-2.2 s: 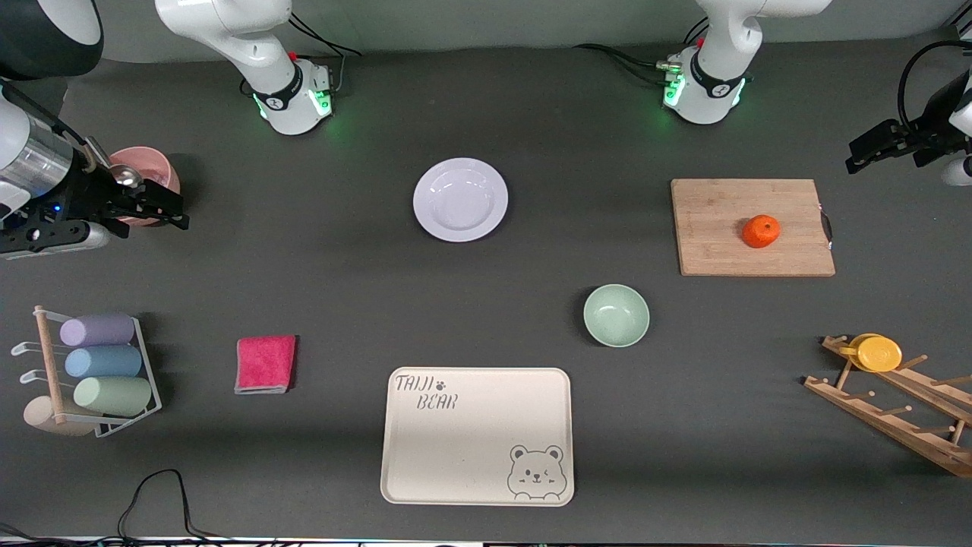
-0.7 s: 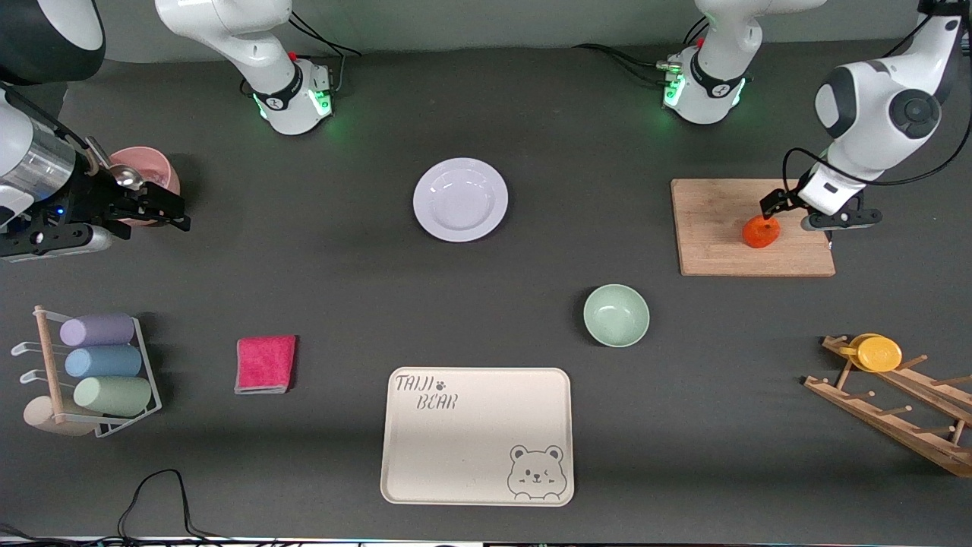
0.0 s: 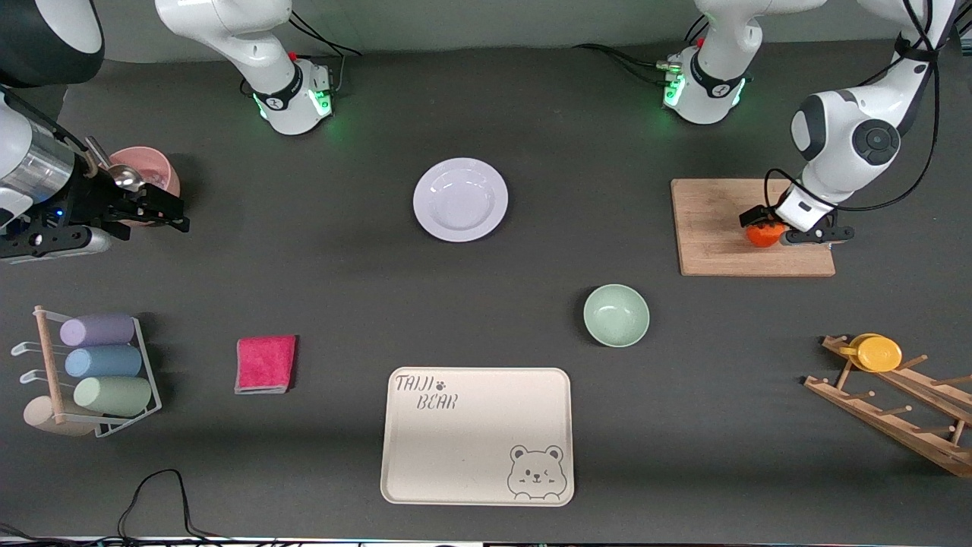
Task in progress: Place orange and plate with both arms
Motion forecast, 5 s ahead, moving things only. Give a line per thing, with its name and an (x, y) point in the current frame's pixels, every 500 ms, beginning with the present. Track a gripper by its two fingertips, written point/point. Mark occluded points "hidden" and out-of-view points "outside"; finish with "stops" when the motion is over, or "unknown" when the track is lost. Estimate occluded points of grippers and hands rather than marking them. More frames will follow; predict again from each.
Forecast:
orange: (764, 231) (761, 232) (754, 234) (747, 236) (742, 237) (739, 239) (739, 239) (738, 239) (736, 239) (719, 238) hidden
robot's left gripper: (752, 229)/(790, 226) (748, 232)/(779, 229) (759, 234)/(770, 233) (746, 232)/(781, 230) (744, 229)/(785, 227) (720, 240)/(759, 239) (720, 238)/(759, 238) (723, 234)/(762, 234) (718, 234)/(755, 234) (714, 235)/(744, 234) (592, 220)/(623, 212)
robot's right gripper: (131, 234)/(185, 227) (130, 234)/(184, 227) (130, 235)/(184, 227) (129, 235)/(182, 228) (128, 235)/(182, 228) (128, 236)/(182, 228) (127, 237)/(180, 229) (123, 239)/(175, 231) (123, 239)/(175, 231) (125, 239)/(177, 231) (183, 241)/(222, 233)

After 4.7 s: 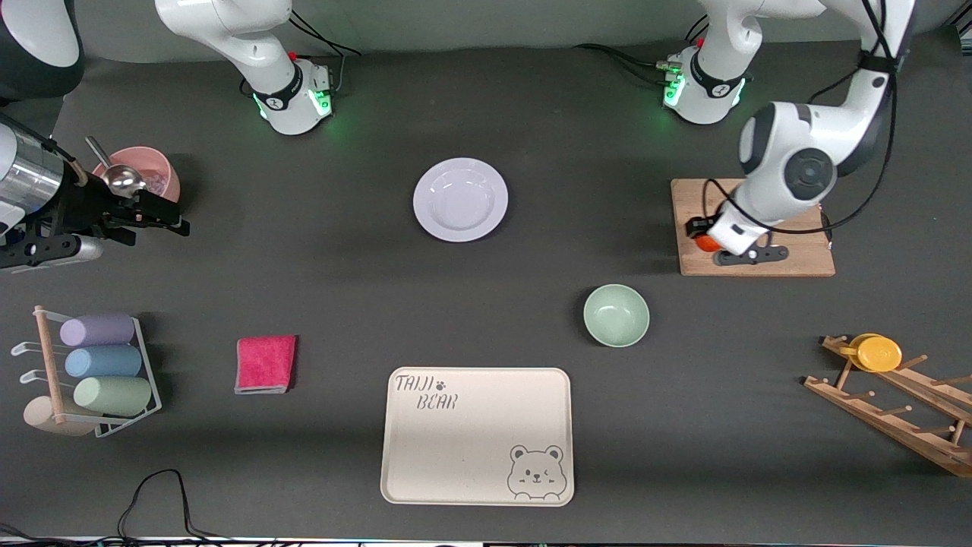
orange: (709, 237) hidden hidden hidden (457, 193) (457, 193) (457, 193) (457, 193) (458, 193) (458, 193) (458, 202)
robot's left gripper: (690, 235)/(721, 231) (538, 203)/(569, 195) (443, 184)/(471, 177) (445, 205)/(481, 193) (526, 233)/(570, 221) (699, 267)/(750, 260) (746, 252)/(797, 247) (779, 224)/(835, 219) (813, 210)/(871, 207) (808, 216)/(865, 213) (807, 216)/(863, 214)
robot's right gripper: (137, 239)/(186, 231) (206, 245)/(240, 239) (267, 241)/(290, 239) (292, 239)/(309, 236) (345, 235)/(358, 226) (370, 228)/(375, 214) (399, 226)/(403, 207) (416, 225)/(421, 206) (428, 222)/(432, 206) (431, 215)/(431, 214) (429, 220)/(429, 219)

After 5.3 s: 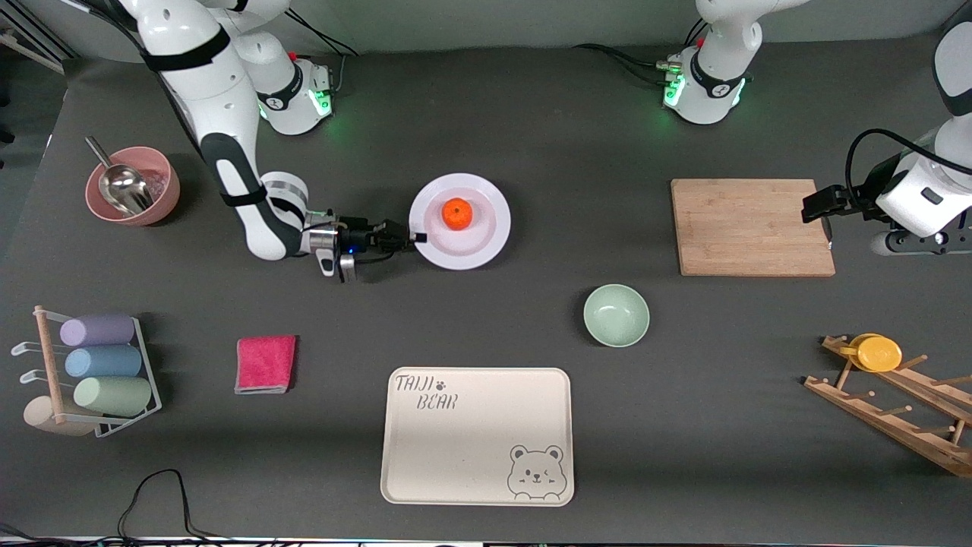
orange: (457, 214) (466, 264) (468, 318) (469, 373) (469, 428) stops
pale lavender plate: (460, 220) (469, 271) (472, 319) (474, 367) (476, 414) stops
robot's left gripper: (807, 217)/(863, 215) (806, 217)/(862, 215) (806, 217)/(862, 215) (823, 211)/(883, 207) (850, 205)/(910, 199) (853, 205)/(913, 198) stops
robot's right gripper: (426, 238)/(427, 237) (429, 289)/(429, 289) (425, 369)/(425, 369) (436, 431)/(436, 431) (433, 436)/(433, 436) (434, 432)/(435, 432) (437, 428)/(439, 428) (433, 430)/(438, 427) (405, 429)/(422, 426) (328, 395)/(363, 380) (227, 333)/(270, 316)

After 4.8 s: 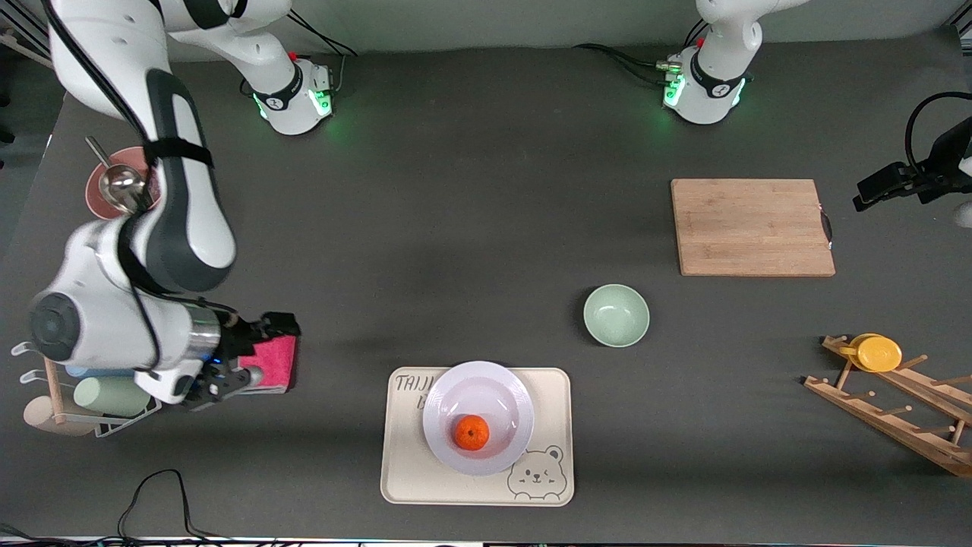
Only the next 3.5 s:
robot's left gripper: (859, 206)/(919, 198) (865, 202)/(925, 194) (861, 199)/(920, 191) (859, 198)/(918, 189) (866, 193)/(926, 184) (868, 192)/(929, 183) stops
robot's right gripper: (258, 350)/(299, 332) (207, 293)/(253, 277) (172, 245)/(223, 230) (113, 242)/(171, 230) (91, 245)/(153, 235) (73, 224)/(134, 216) (131, 237)/(185, 227) (134, 240)/(188, 231)

